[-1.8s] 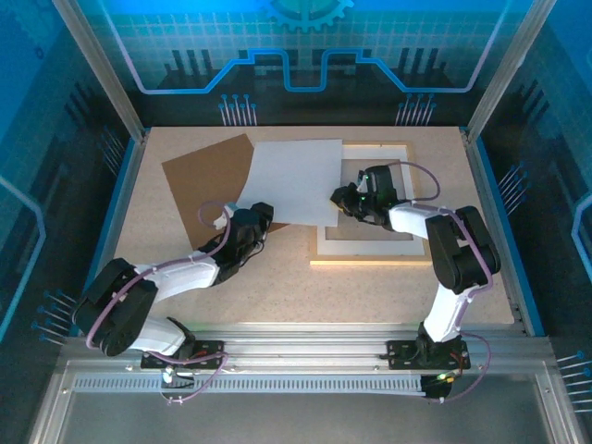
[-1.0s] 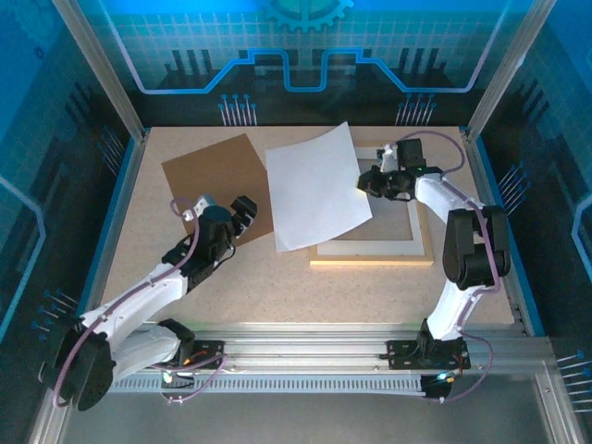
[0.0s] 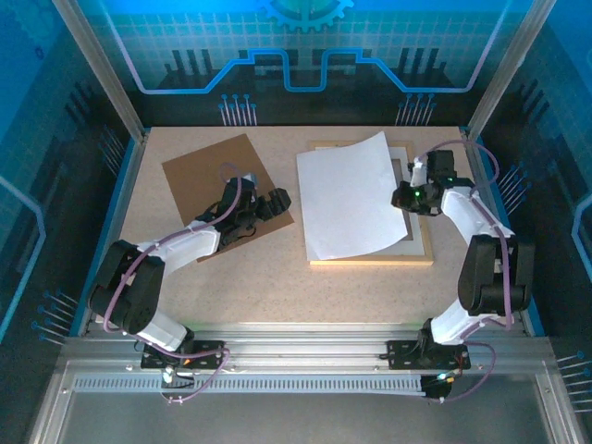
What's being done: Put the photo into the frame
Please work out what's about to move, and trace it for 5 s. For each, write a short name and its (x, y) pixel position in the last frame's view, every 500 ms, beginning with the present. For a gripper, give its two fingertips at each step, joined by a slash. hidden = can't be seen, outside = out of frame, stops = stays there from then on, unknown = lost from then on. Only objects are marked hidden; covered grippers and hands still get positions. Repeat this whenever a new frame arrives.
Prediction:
white photo sheet: (350, 199) (363, 199) stops
robot's left gripper: (261, 211)/(285, 199) (262, 211)/(286, 200) (262, 212)/(286, 201) (262, 212)/(286, 201) (262, 212)/(286, 201) (262, 212)/(286, 201) (261, 212)/(286, 201) (255, 215)/(279, 202) (217, 225)/(239, 206) (205, 235)/(226, 214) (210, 244)/(231, 224)
robot's right gripper: (393, 201)/(394, 201) (405, 202)/(405, 203) (406, 199)/(406, 199) (402, 199)/(403, 199) (399, 198)/(400, 198) (395, 198)/(402, 200) (397, 204)/(426, 213) (382, 201)/(411, 206) (282, 203)/(304, 200) (270, 210)/(290, 205) (271, 213)/(290, 209)

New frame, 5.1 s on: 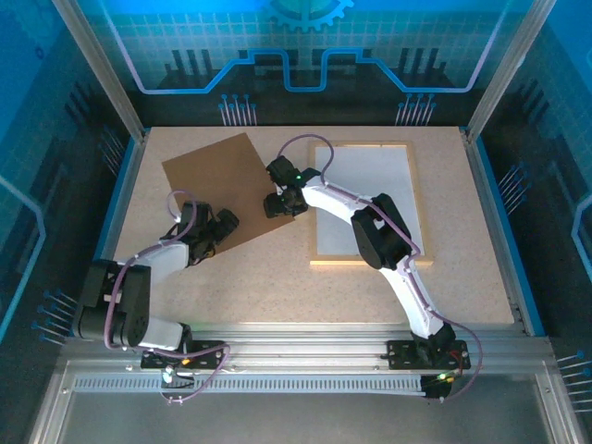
brown backing board: (226, 193) (229, 191) (240, 187) (260, 193) (263, 194) (265, 194) (265, 194) (265, 194) (264, 189) (259, 184) (257, 181)
robot's left gripper: (211, 243)/(231, 222) (213, 241)/(233, 220) (223, 238)/(244, 219) (238, 240)/(260, 223) (235, 235)/(259, 219) (219, 228)/(243, 212) (222, 231)/(246, 214) (222, 231)/(245, 214) stops
robot's right gripper: (271, 213)/(290, 209) (272, 213)/(290, 210) (280, 205)/(299, 205) (299, 222)/(317, 222) (303, 208)/(324, 209) (300, 193)/(320, 195) (297, 200)/(317, 202) (295, 203)/(314, 205) (293, 193)/(311, 197) (288, 185)/(302, 190) (286, 184)/(297, 188)

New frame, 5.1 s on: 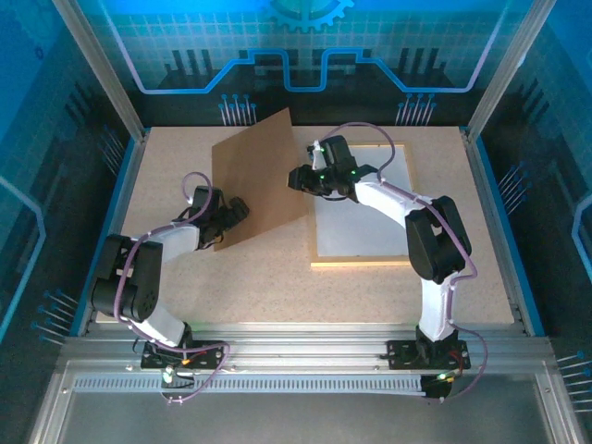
white photo sheet: (366, 201) (366, 201) (366, 201) (366, 201) (366, 201) (366, 201) (363, 201) (347, 203) (326, 205) stops
brown backing board: (256, 180) (253, 176) (252, 173) (305, 149) (361, 130) (419, 130) (423, 127) (413, 131) (376, 140) (352, 159) (330, 182)
wooden picture frame: (366, 203) (366, 203) (366, 203) (366, 203) (366, 203) (366, 203) (363, 204) (347, 205) (326, 208) stops
robot's left gripper: (219, 227)/(242, 211) (219, 226)/(242, 209) (219, 226)/(242, 209) (226, 222)/(249, 206) (267, 204)/(295, 200) (294, 210)/(318, 209) (296, 210)/(313, 210) (282, 213)/(295, 212) (256, 215)/(271, 213) (231, 204)/(256, 195) (237, 217)/(260, 203)
robot's right gripper: (288, 183)/(295, 185) (284, 180)/(288, 181) (279, 184)/(280, 185) (305, 171)/(306, 171) (385, 154)/(386, 155) (437, 157)/(438, 158) (438, 159)/(439, 159) (428, 162)/(429, 163) (402, 164)/(403, 165) (371, 182)/(372, 183) (354, 204)/(354, 204)

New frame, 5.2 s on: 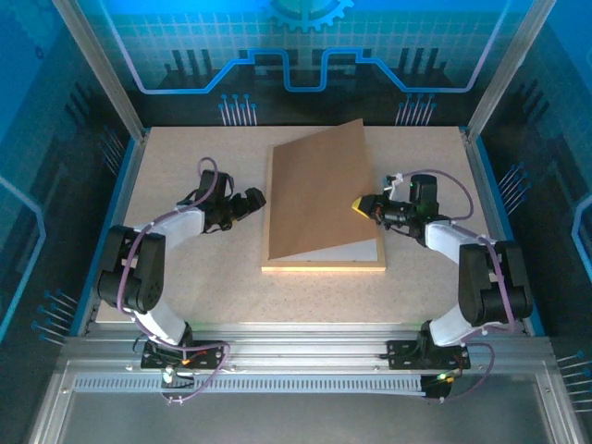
robot's left gripper: (238, 217)/(261, 203) (239, 220)/(261, 205) (240, 220)/(262, 205) (240, 222)/(262, 207) (245, 223)/(267, 208) (253, 227)/(275, 213) (259, 227)/(280, 213) stops
robot's right gripper: (353, 205)/(354, 206) (352, 203)/(353, 204) (355, 208)/(356, 209) (356, 208)/(356, 209) (356, 210)/(356, 211) (353, 210)/(353, 211) (350, 210)/(350, 211) (349, 212)/(349, 213) (350, 213)/(350, 215) (350, 215)/(354, 219) (350, 216)/(357, 221)

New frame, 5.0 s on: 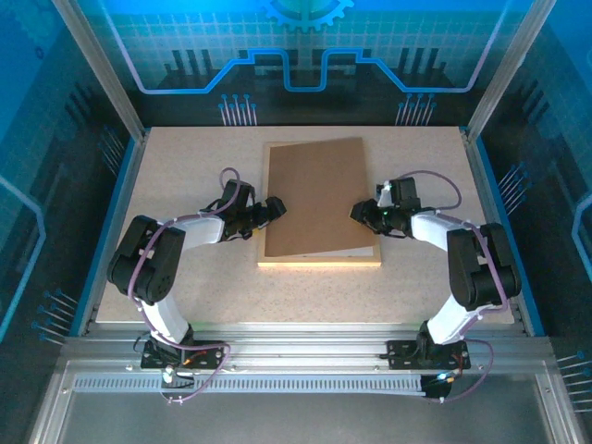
robot's right gripper: (350, 216)/(357, 221) (349, 218)/(364, 226) (346, 218)/(366, 225) (344, 221)/(372, 229) (344, 219)/(374, 223) (341, 213)/(373, 212) (342, 214)/(373, 216) (349, 217)/(376, 226) (354, 213)/(381, 222) stops

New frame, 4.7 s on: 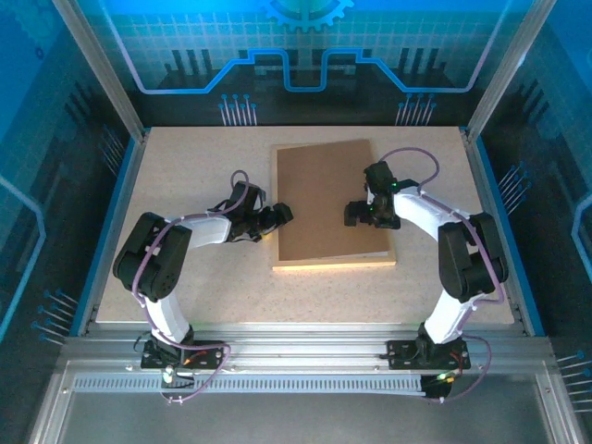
robot's left gripper: (272, 231)/(290, 219) (272, 231)/(292, 219) (271, 229)/(291, 216) (256, 194)/(279, 181) (265, 170)/(286, 157) (266, 171)/(287, 158) (272, 161)/(292, 149) (275, 157)/(295, 144) (279, 155)/(298, 142) (289, 160)/(309, 148) (288, 159)/(308, 147)
robot's right gripper: (351, 222)/(381, 224) (352, 218)/(383, 218) (355, 214)/(386, 214) (363, 180)/(393, 186) (350, 158)/(376, 163) (347, 150)/(371, 155) (355, 153)/(379, 161) stops

